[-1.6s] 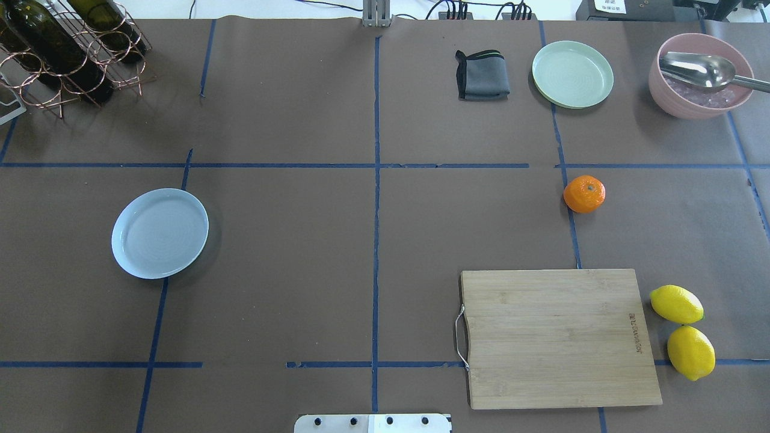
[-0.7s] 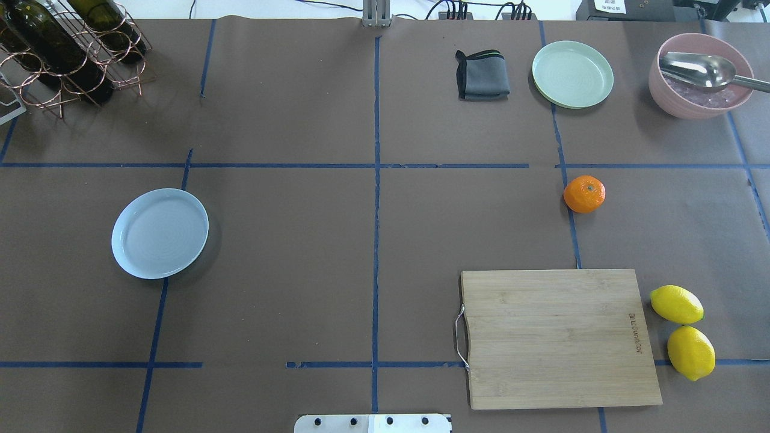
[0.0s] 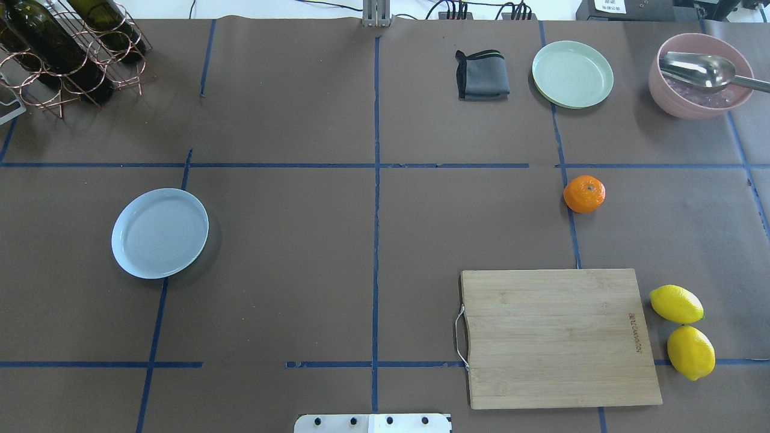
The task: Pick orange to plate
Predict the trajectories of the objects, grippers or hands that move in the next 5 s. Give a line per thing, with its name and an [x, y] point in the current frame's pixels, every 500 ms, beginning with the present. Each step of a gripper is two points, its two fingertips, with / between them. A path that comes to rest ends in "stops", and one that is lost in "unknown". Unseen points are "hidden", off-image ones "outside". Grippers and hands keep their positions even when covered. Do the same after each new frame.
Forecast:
light blue plate: [160, 233] [160, 233] [160, 233] [160, 233] [160, 233] [161, 233] [172, 225] [240, 214] [311, 203] [370, 196] [376, 205]
robot's left gripper: outside outside [12, 176]/[53, 183] [77, 217]/[109, 213] [102, 229]/[126, 225] [113, 231]/[126, 229] [127, 227]/[128, 226] [191, 193]/[193, 193] [296, 184]/[297, 184] [325, 206]/[327, 205] [332, 216]/[335, 215]

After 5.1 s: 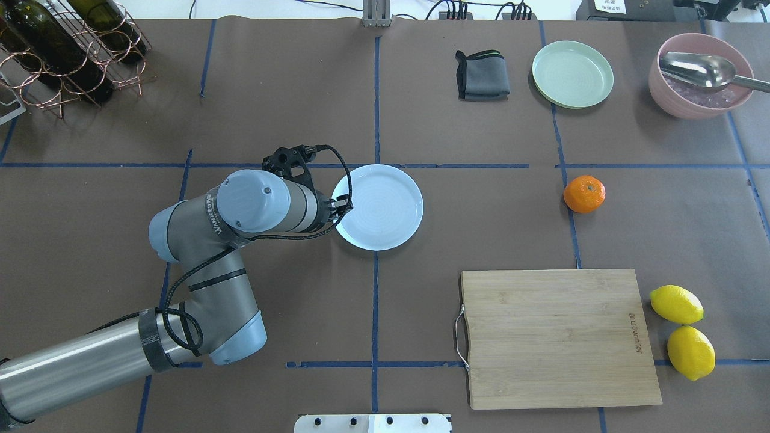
orange: [584, 194] [584, 194] [584, 194] [584, 194] [584, 194] [584, 194] [584, 194] [584, 194] [582, 194] [568, 188] [493, 171]
robot's left gripper: [332, 216]/[336, 215] [287, 200]/[321, 197] [112, 128]/[157, 143] outside outside outside stops
robot's right gripper: outside outside outside outside [769, 155]/outside [669, 172]/[712, 160] [579, 191]/[621, 182] [565, 195]/[606, 186] [564, 199]/[605, 190] [556, 196]/[588, 188] [474, 171]/[508, 167]

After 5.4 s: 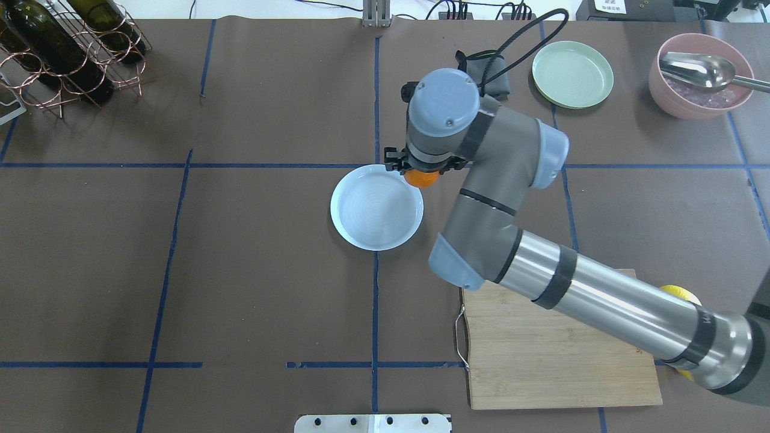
orange: [421, 168] [385, 190] [377, 203] stops
robot's right gripper: [407, 171]/[442, 170] [369, 192]/[403, 193] [360, 206]/[395, 206] [351, 195]/[395, 195] [425, 141]/[472, 137] [624, 99]/[670, 78] outside outside outside outside outside

